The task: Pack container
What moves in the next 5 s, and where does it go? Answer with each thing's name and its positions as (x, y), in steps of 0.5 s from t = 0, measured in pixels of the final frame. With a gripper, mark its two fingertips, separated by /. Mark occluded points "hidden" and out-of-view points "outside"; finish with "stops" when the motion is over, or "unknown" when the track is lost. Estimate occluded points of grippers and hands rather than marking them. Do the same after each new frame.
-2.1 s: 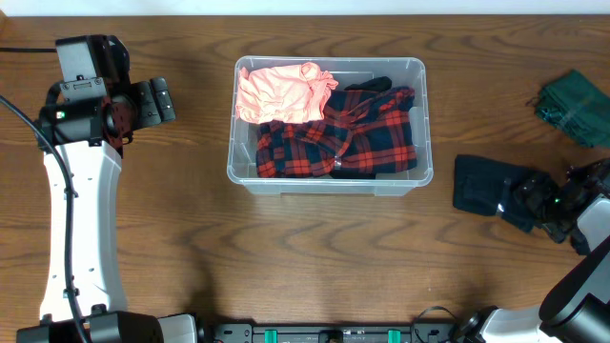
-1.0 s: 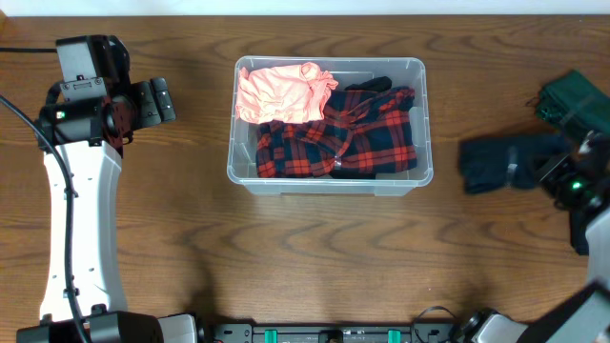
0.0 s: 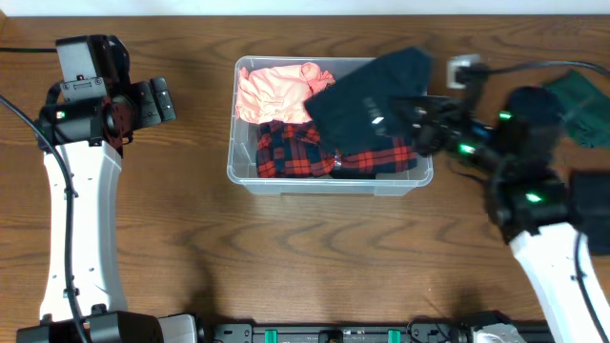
folded navy garment: (370, 102) (306, 115) (285, 132) (286, 136) (287, 137) (289, 143) stops
robot's right gripper: (390, 100)/(391, 100) (314, 107)/(315, 107) (295, 124)/(306, 132) (290, 126)/(323, 136) (307, 115)/(307, 115) (305, 137)/(305, 137) (339, 70)/(394, 66) (534, 68)/(580, 97) (600, 94)/outside outside outside

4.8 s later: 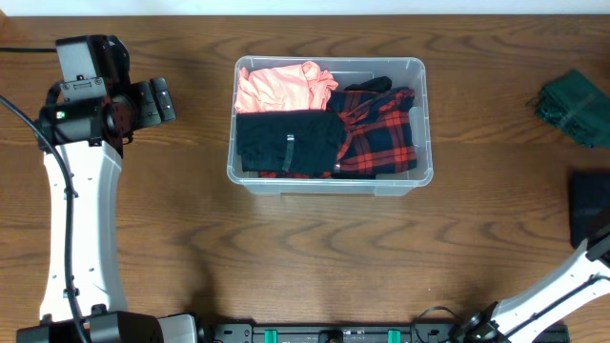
folded green garment: (577, 109) (577, 109) (577, 109) (577, 109) (577, 109) (571, 103) (559, 33) (447, 21) (361, 34) (362, 62) (366, 75)
robot's right gripper: outside outside outside (597, 118)/outside (603, 123)/(604, 124) (598, 113)/(598, 114) (586, 26)/(587, 26) (469, 6)/(470, 7) (383, 23)/(384, 24) (379, 60)/(379, 61) (373, 68)/(400, 80)

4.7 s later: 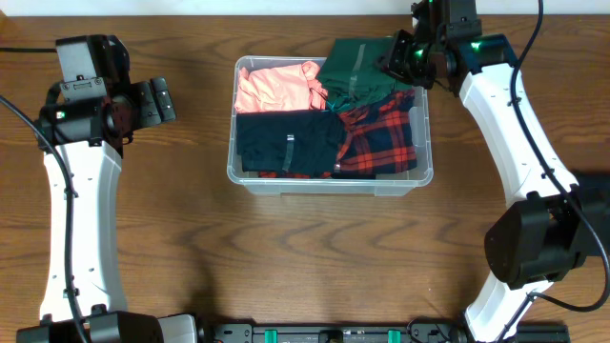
folded green garment: (362, 73) (369, 76) (373, 78) (372, 83) (371, 90) stops
robot's right gripper: (380, 63)/(381, 63) (384, 65)/(413, 75) (408, 38)/(408, 38) (370, 76)/(370, 76) (369, 90)/(369, 90) (367, 54)/(374, 53) (345, 65)/(350, 64) (343, 81)/(346, 81) (337, 83)/(362, 78) (495, 58)/(553, 73) outside

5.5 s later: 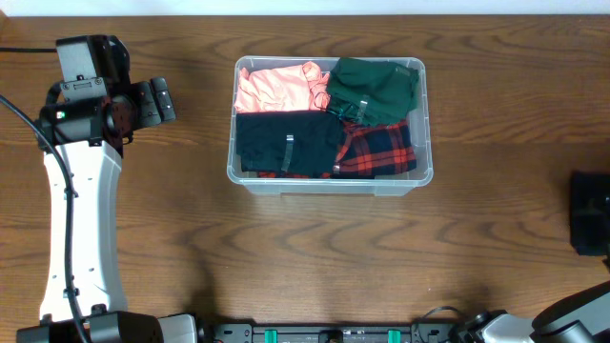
folded black garment: (594, 212) (594, 212) (594, 212) (596, 212) (563, 162) (512, 98) (427, 85) (373, 123) (377, 133) (380, 143) (382, 148)
robot's right gripper: (595, 212)/(608, 260) (587, 221)/(601, 264) (597, 234)/(605, 268) (608, 241)/(608, 241) (577, 187)/(577, 188) (522, 103)/(522, 103) (429, 108)/(429, 107) (397, 140)/(397, 140) (394, 142)/(397, 140) (391, 129)/(410, 119) (379, 105)/(379, 105)

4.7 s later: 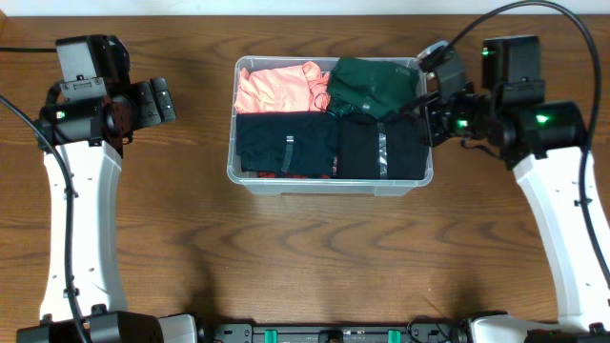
robot's left gripper: (109, 112)/(162, 98) (109, 112)/(162, 98) (109, 112)/(162, 98) (109, 112)/(162, 98) (109, 112)/(162, 98) (108, 105)/(164, 92) (90, 133)/(159, 120) (143, 154)/(198, 153) (165, 179)/(215, 180) (173, 187)/(220, 188) (170, 194)/(216, 191)
robot's right gripper: (399, 111)/(399, 111) (378, 126)/(378, 126) (377, 125)/(378, 124) (411, 62)/(464, 51) (463, 59)/(518, 60) stops

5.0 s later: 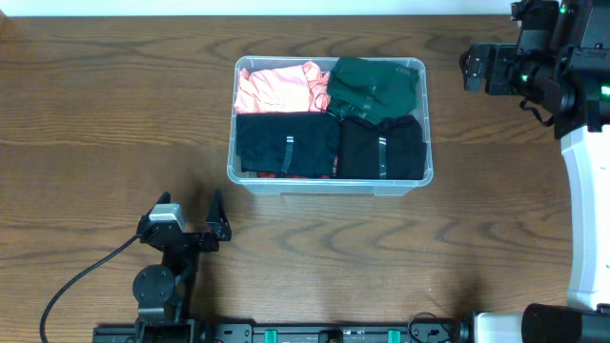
robot's right gripper: (463, 60)/(518, 60) (463, 60)/(518, 61) (463, 61)/(518, 61) (474, 52)/(539, 45) (453, 153)/(514, 142) (443, 182)/(498, 175) (447, 190)/(499, 190) stops

